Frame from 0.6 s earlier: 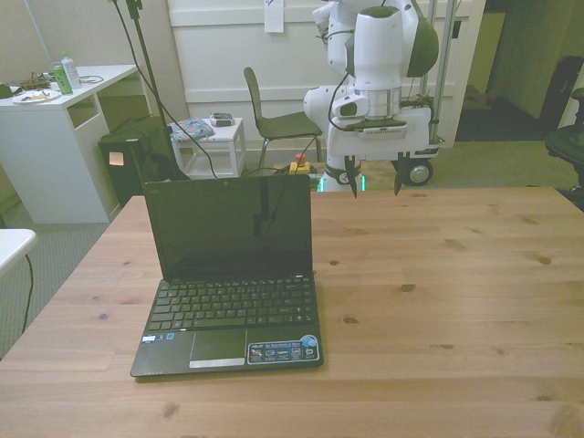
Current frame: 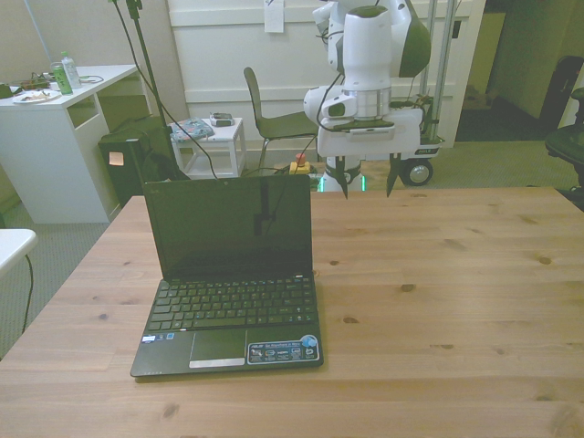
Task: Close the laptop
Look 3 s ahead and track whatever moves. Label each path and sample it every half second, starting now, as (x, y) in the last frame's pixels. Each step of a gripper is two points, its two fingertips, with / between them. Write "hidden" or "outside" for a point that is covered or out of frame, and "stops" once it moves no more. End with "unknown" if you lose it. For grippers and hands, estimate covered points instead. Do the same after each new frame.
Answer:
black laptop: (232, 275) (232, 275) (232, 275) (232, 275) (232, 275) (230, 280) (227, 297)
gripper: (347, 197)/(384, 195) (290, 193)/(324, 195) (250, 178)/(286, 180) (217, 174)/(251, 177) (223, 183)/(241, 184) (221, 198)/(224, 198) (213, 226)/(213, 226)

